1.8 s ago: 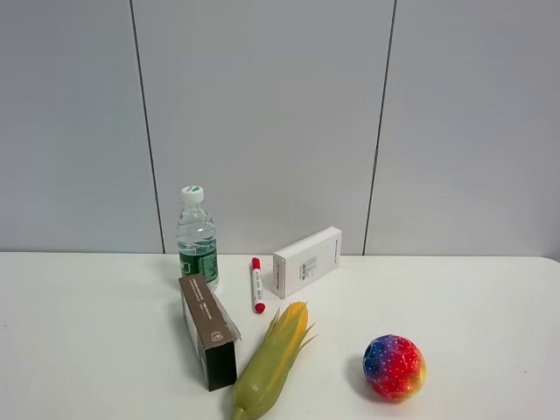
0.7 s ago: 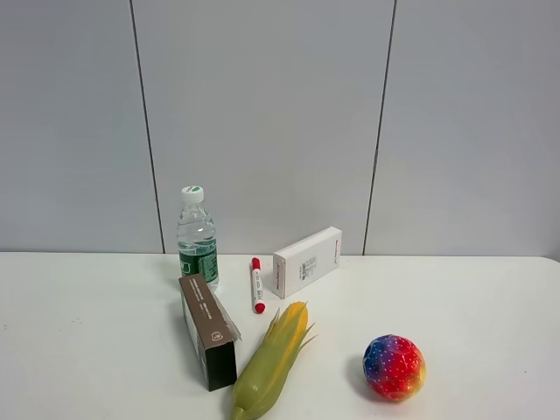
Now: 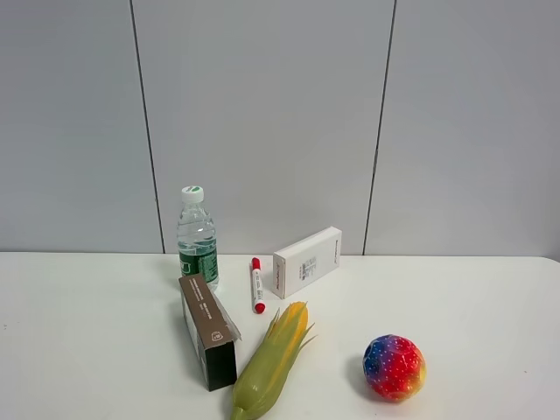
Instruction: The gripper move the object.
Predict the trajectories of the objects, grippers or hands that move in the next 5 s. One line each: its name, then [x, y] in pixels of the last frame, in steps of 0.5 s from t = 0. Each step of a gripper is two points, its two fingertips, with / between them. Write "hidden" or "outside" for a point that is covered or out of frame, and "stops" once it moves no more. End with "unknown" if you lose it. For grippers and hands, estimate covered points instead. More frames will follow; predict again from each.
multicolored dimpled ball: [394, 367] [394, 367] [394, 367] [394, 367] [394, 367] [394, 367] [394, 367] [396, 367] [355, 322] [249, 211] [150, 231]
black robot gripper: outside outside outside [382, 220]/[444, 242] [392, 326]/[461, 318] [382, 369]/[451, 349] [369, 378]/[435, 358] [366, 383]/[428, 364] [325, 337]/[384, 319] [213, 225]/[281, 211] [116, 254]/[179, 227]

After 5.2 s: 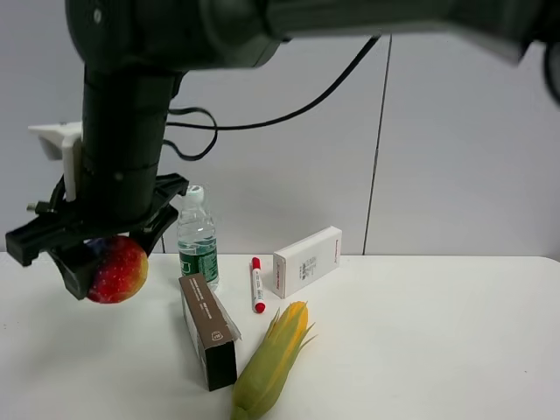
multicolored dimpled ball: [112, 269] [122, 328] [115, 318] [122, 327] [130, 337] [138, 351] [150, 365] [143, 391] [133, 401] [128, 406] [137, 399]
black robot gripper: [80, 297]/[138, 261] [97, 356]/[147, 316] [92, 346]/[139, 307] [98, 359]/[148, 313] [105, 372]/[157, 318] [110, 383]/[165, 324] [99, 351]/[156, 298] [85, 262]/[152, 216] [89, 194]/[163, 156] [161, 267]/[231, 217] [386, 228]/[411, 209]

